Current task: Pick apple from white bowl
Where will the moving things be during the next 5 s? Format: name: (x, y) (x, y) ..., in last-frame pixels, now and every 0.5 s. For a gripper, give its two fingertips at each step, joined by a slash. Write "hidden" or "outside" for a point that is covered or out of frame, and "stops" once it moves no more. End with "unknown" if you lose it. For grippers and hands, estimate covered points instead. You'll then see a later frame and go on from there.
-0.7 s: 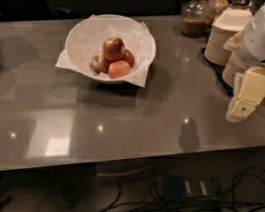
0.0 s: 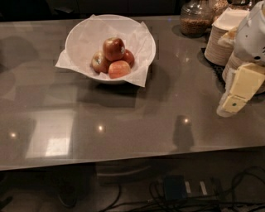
robot gripper: (221, 113)/(219, 42) (195, 94)/(203, 29) (169, 76)/(187, 17) (147, 62)/(169, 12) (127, 55)/(148, 11) (119, 56)/(139, 13) (114, 57)/(134, 18) (110, 60)/(130, 23) (106, 62)/(126, 28) (102, 61)/(118, 34) (101, 61)/(112, 39)

